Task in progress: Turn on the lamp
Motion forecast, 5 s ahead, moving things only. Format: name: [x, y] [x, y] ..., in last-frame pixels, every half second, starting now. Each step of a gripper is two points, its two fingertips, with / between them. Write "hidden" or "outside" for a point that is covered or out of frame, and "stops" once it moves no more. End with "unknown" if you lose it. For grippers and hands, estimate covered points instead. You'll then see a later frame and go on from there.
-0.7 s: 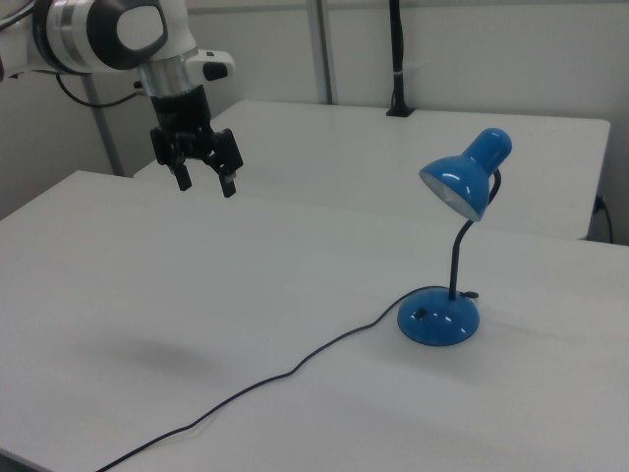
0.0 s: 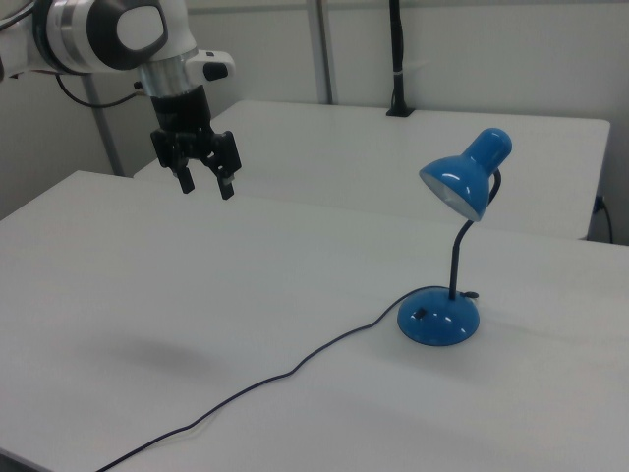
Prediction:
gripper: [230, 196]/[192, 191] [215, 201]/[210, 200] [227, 205]/[226, 205] [322, 248]/[322, 248] [372, 288]/[372, 287] [416, 312]/[416, 312] [425, 310]/[425, 309] [426, 306]/[426, 306] [427, 309]/[426, 309] [428, 309]/[428, 308] [424, 294]/[423, 294]

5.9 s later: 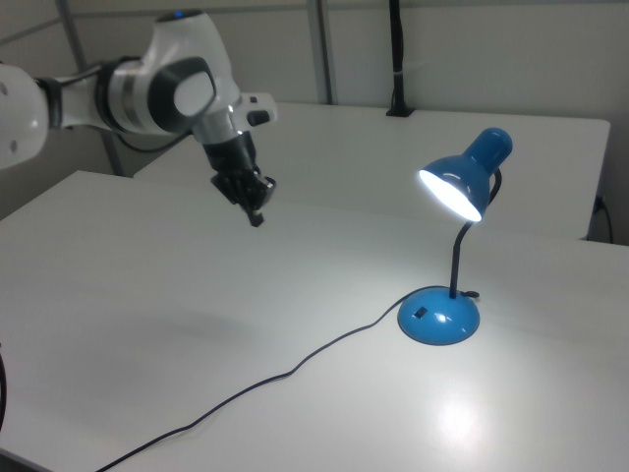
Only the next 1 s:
gripper: [263, 224]/[262, 224] [221, 208]/[215, 207] [229, 200]/[201, 195]

